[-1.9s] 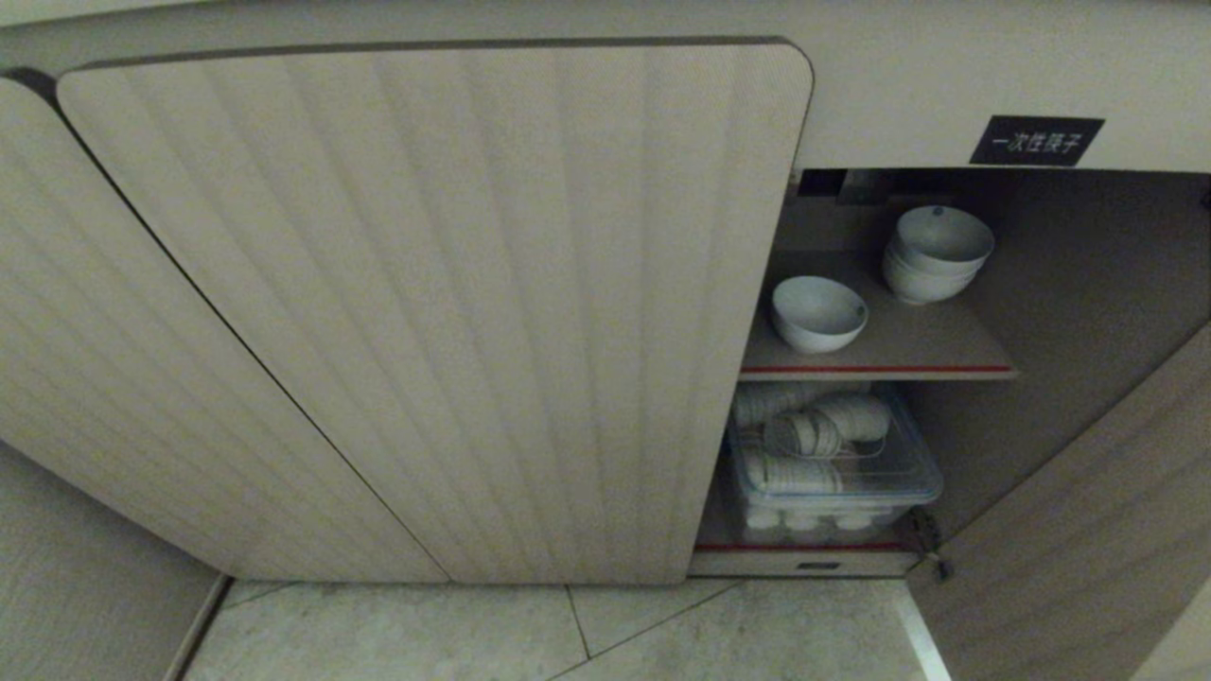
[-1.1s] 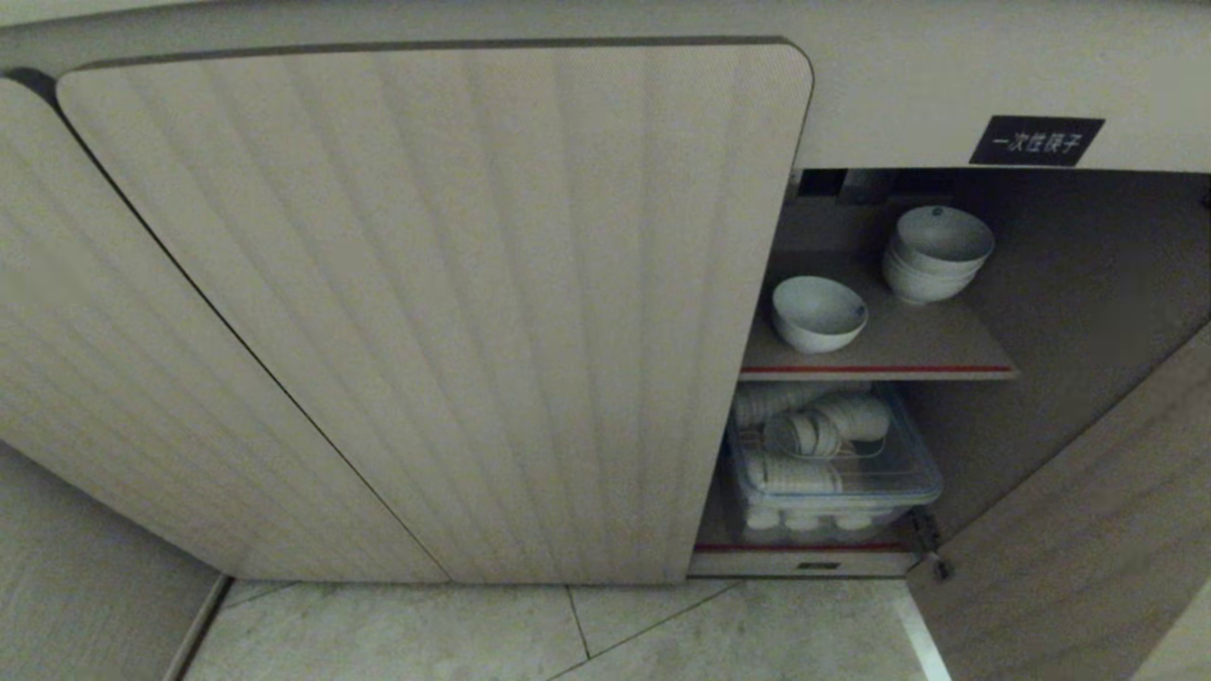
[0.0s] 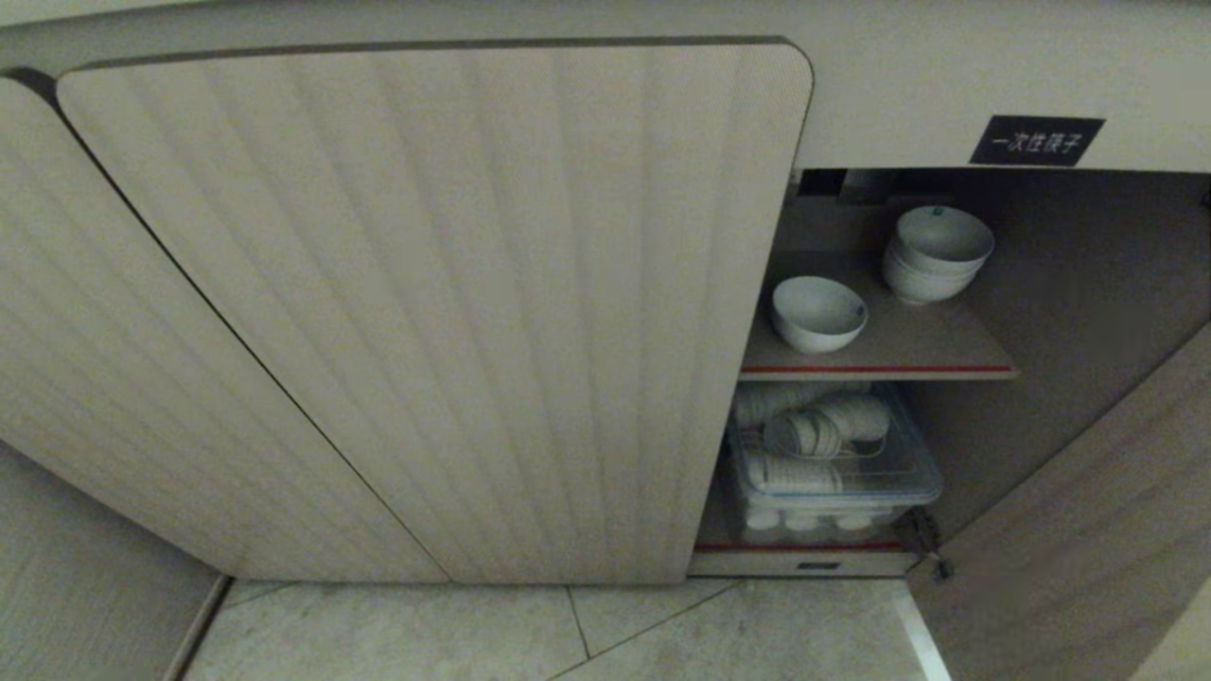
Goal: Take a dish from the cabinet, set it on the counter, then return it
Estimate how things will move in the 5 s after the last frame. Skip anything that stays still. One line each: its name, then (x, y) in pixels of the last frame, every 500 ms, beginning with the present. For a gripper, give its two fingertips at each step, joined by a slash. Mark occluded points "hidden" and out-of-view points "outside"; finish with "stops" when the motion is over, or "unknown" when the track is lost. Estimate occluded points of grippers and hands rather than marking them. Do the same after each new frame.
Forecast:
robot's right gripper: outside outside outside outside (1092, 568)/(1095, 567) (957, 521)/(959, 520) (911, 468)/(913, 468) (893, 441)/(896, 442) (878, 404)/(881, 405) (877, 393)/(879, 394) (890, 379)/(893, 381)

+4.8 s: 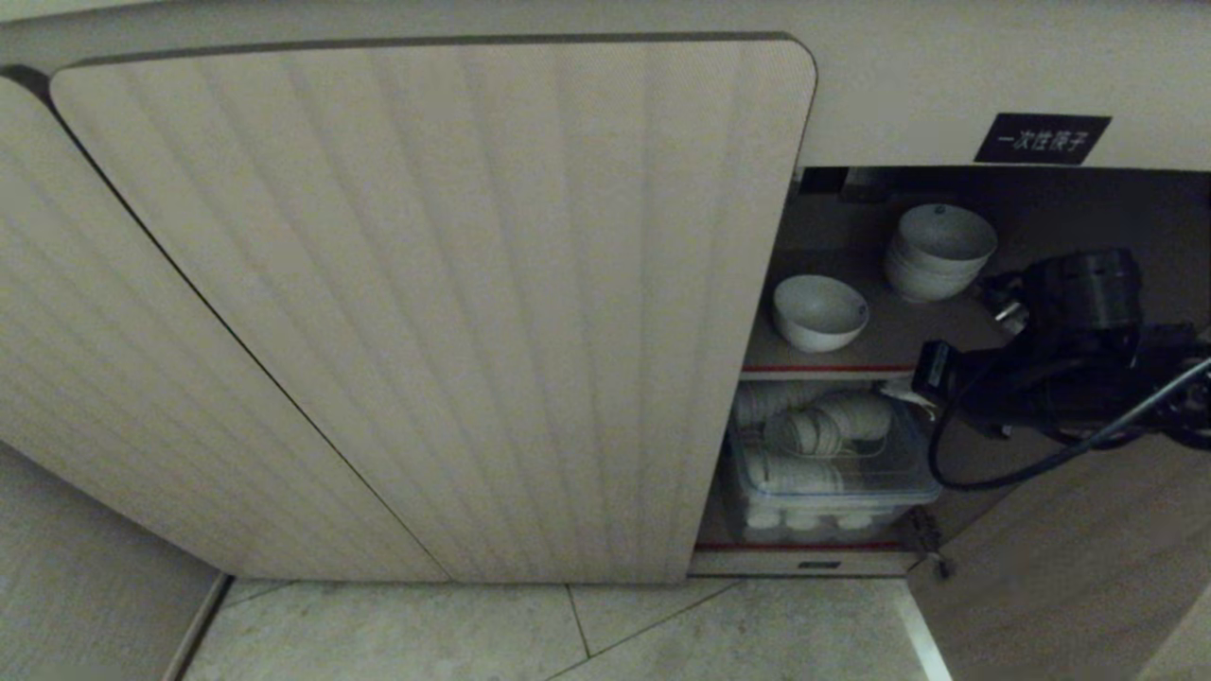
robot's right gripper: (889, 388)/(891, 389) (887, 368)/(889, 370) (887, 354)/(889, 356) (890, 350)/(893, 352) (896, 334)/(898, 335) (895, 328)/(910, 340) (877, 317)/(920, 350) (852, 311)/(906, 349) (842, 313)/(904, 349) (836, 311)/(900, 346) (829, 313)/(892, 349)

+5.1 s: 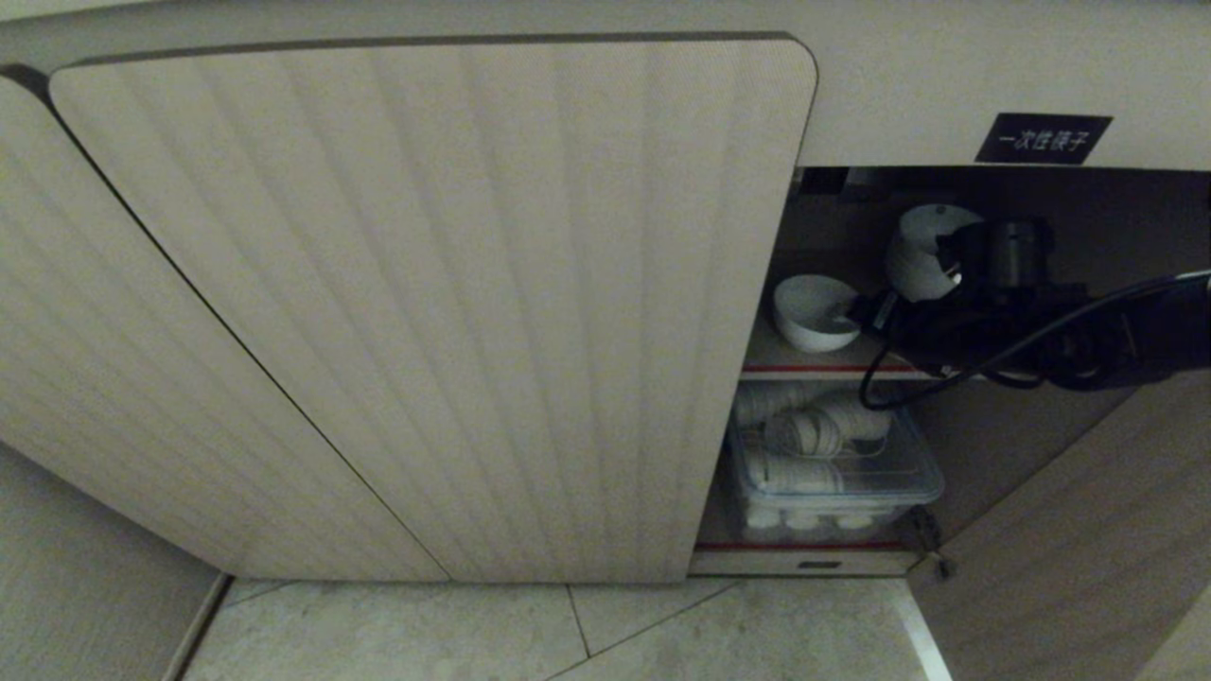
white bowl: (819, 314) (819, 314) (819, 314) (819, 314) (820, 313) (822, 305) (823, 306) (827, 312) (835, 314) (845, 320) (857, 330)
robot's right gripper: (827, 311)/(890, 347) (820, 307)/(883, 342) (816, 302)/(878, 337) (813, 306)/(875, 340) (828, 313)/(860, 331) (842, 321)/(847, 323) (843, 323)/(848, 325) (849, 329)/(854, 332) (858, 331)/(863, 334) (867, 336)/(872, 339) (881, 349)/(887, 352)

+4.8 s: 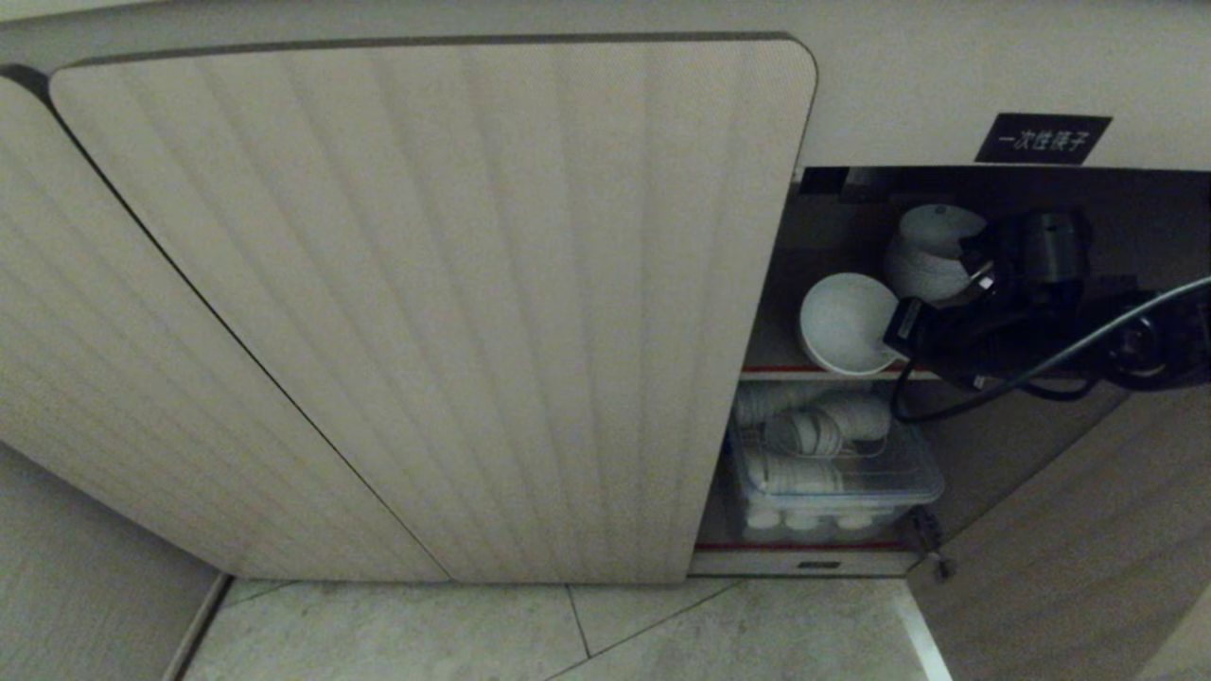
white bowl: (851, 323) (866, 341) (880, 359) (884, 382) (910, 417) (948, 473) (990, 535) (1032, 597) (1080, 679) (1118, 679) hidden
robot's right gripper: (876, 342)/(881, 345) (891, 364)/(897, 367) (907, 376)/(913, 379) (910, 400)/(916, 403) (935, 430)/(942, 434) (976, 486)/(984, 489) (1024, 537)/(1032, 539) (1065, 604)/(1073, 606) outside outside outside

